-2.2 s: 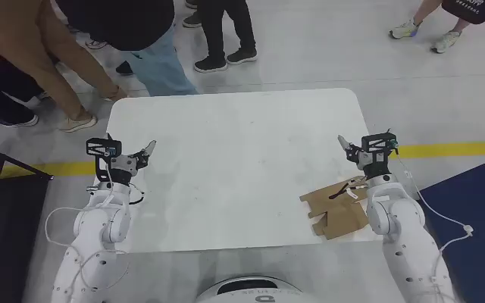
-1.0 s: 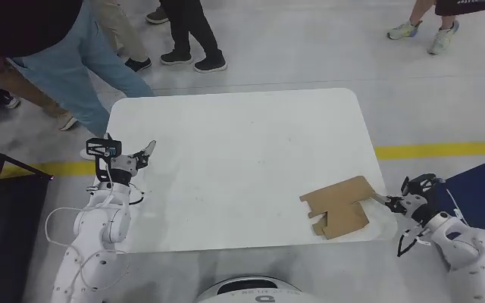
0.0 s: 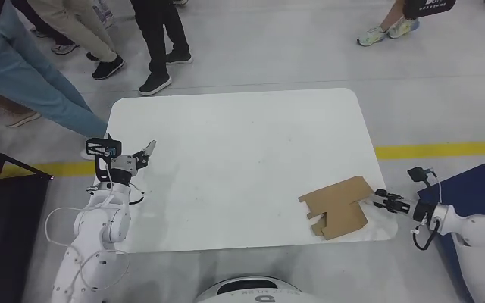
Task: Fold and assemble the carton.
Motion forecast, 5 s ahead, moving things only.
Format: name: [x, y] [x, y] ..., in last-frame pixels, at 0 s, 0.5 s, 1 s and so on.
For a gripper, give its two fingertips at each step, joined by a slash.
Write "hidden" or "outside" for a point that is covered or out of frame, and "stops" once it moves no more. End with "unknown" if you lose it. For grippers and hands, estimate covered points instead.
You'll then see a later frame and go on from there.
brown cardboard carton: [336, 206] [334, 207] [326, 208] [328, 188] [329, 173] [361, 128] [363, 118] [333, 123] [297, 129] [284, 122] [283, 118]
robot's left gripper: [106, 136]/[156, 142] [106, 136]/[156, 142] [106, 136]/[156, 142] [106, 136]/[156, 142] [106, 136]/[156, 142] [106, 136]/[156, 142] [109, 135]/[159, 142] [173, 123]/[215, 149] [203, 133]/[236, 169] [237, 142]/[260, 176] [252, 140]/[273, 168]
robot's right gripper: [368, 196]/[374, 195] [364, 194]/[370, 195] [352, 193]/[355, 193] [363, 167]/[363, 167] [367, 160]/[367, 160] [396, 115]/[396, 115] [394, 111]/[394, 111] [352, 124]/[352, 124] [330, 121]/[329, 121] [317, 110]/[316, 110] [314, 103]/[313, 104]

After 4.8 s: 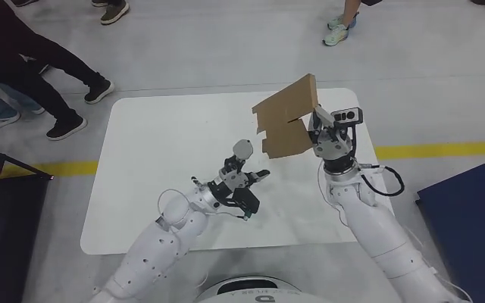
brown cardboard carton: [286, 117] [278, 119] [275, 116] [275, 117] [251, 110] [245, 106] [247, 92] [249, 94] [248, 91] [256, 110] [260, 124]
robot's left gripper: [247, 141]/[269, 172] [255, 133]/[278, 159] [255, 131]/[276, 150] [261, 134]/[261, 134] [226, 122]/[226, 122] [225, 127]/[226, 128] [232, 118]/[232, 118] [233, 119]/[233, 120] [234, 117]/[234, 117] [239, 128]/[239, 129] [237, 125]/[237, 125]
robot's right gripper: [316, 105]/[315, 105] [307, 105]/[306, 105] [309, 103]/[309, 103] [310, 104]/[308, 104] [380, 114]/[324, 117] [371, 129]/[328, 125] [371, 129]/[328, 125] [371, 129]/[328, 125] [359, 130]/[321, 126] [380, 118]/[343, 118] [387, 115]/[350, 115]

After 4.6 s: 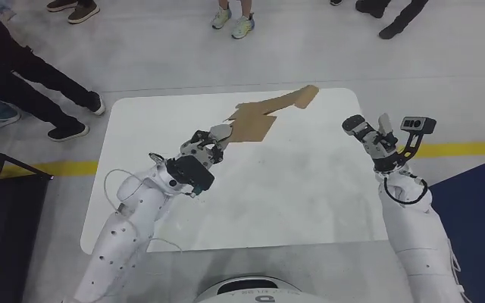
brown cardboard carton: [258, 115] [260, 126] [261, 134] [261, 136] [253, 130] [244, 123] [248, 137] [253, 152] [255, 156] [268, 138] [287, 109]
robot's left gripper: [234, 127]/[234, 128] [243, 130]/[243, 130] [241, 145]/[241, 145] [243, 146]/[243, 146] [222, 135]/[223, 136] [221, 137]/[221, 137] [227, 153]/[227, 153] [233, 169]/[233, 169] [235, 170]/[235, 170] [228, 155]/[229, 164] [206, 144]/[203, 162]
robot's right gripper: [386, 116]/[349, 116] [387, 115]/[350, 115] [387, 115]/[350, 115] [387, 115]/[350, 115] [361, 129]/[340, 118] [323, 147]/[323, 120] [315, 149]/[317, 121] [291, 161]/[292, 128] [277, 153]/[276, 142] [284, 135]/[284, 134] [310, 107]/[310, 107]

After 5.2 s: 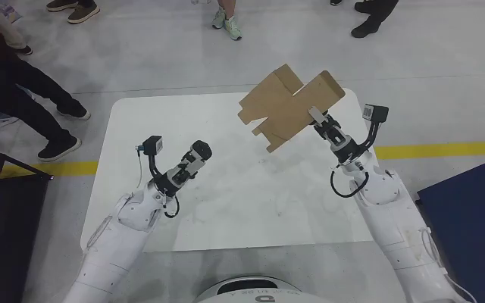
brown cardboard carton: [288, 107] [270, 107] [265, 108] [261, 110] [264, 106] [260, 111] [256, 115] [254, 117] [250, 120] [248, 128] [245, 128]
robot's left gripper: [208, 145]/[203, 161] [239, 153]/[222, 148] [253, 147]/[247, 147] [255, 144]/[252, 144] [254, 144]/[254, 144] [252, 144]/[245, 146] [254, 146]/[250, 148] [247, 148]/[247, 148] [242, 152]/[242, 152] [241, 158]/[241, 158] [240, 157]/[240, 157]
robot's right gripper: [310, 107]/[310, 107] [292, 108]/[292, 108] [288, 108]/[288, 108] [283, 112]/[283, 112] [282, 115]/[282, 115] [281, 116]/[281, 116] [279, 119]/[279, 119] [278, 121]/[278, 120] [317, 107]/[309, 100] [301, 117]/[299, 96] [278, 125]/[281, 106]

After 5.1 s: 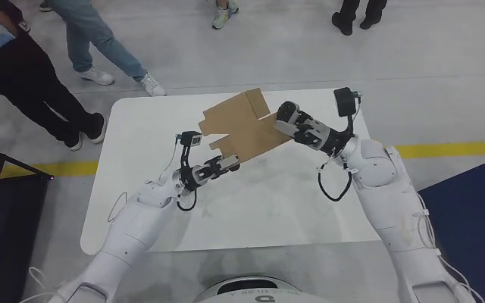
brown cardboard carton: [245, 127] [257, 133] [260, 132] [262, 130] [261, 134] [259, 138] [262, 145] [261, 145] [254, 138] [249, 138] [246, 137]
robot's left gripper: [239, 156]/[239, 156] [246, 161]/[246, 161] [245, 163]/[245, 163] [239, 156]/[233, 162] [231, 153]/[227, 157] [234, 153]/[232, 155] [240, 158]/[239, 159] [234, 157]/[234, 157] [227, 150]/[227, 150] stops
robot's right gripper: [276, 127]/[280, 107] [266, 116]/[274, 100] [267, 109]/[267, 109] [274, 107]/[274, 107] [274, 108]/[274, 107] [271, 115]/[272, 114] [270, 121]/[270, 121] [271, 120]/[271, 120] [291, 103]/[293, 88] [283, 127]/[282, 114] [279, 124]/[268, 122]

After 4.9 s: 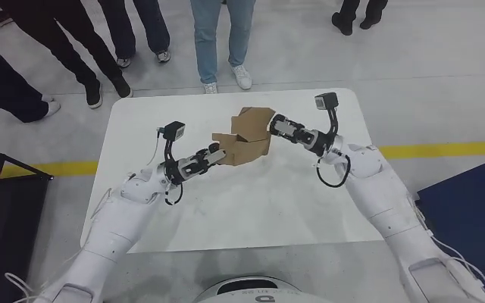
brown cardboard carton: [246, 137] [246, 134] [242, 135] [243, 137] [243, 139] [241, 137] [239, 133] [232, 121] [237, 120] [246, 125] [249, 128]
robot's left gripper: [227, 150]/[227, 151] [227, 147]/[227, 147] [228, 147]/[228, 147] [228, 149]/[228, 149] [229, 151]/[229, 152] [226, 148]/[226, 149] [219, 144]/[219, 144] [188, 128]/[187, 128] [211, 131]/[210, 131] [219, 136]/[218, 136] [221, 138]/[220, 138]
robot's right gripper: [279, 125]/[271, 121] [284, 123]/[266, 126] [276, 125]/[264, 127] [282, 116]/[265, 121] [273, 119]/[259, 124] [287, 115]/[269, 121] [304, 111]/[273, 120] [335, 107]/[295, 111] [326, 125]/[286, 123] [306, 138]/[276, 124] [291, 135]/[267, 127]

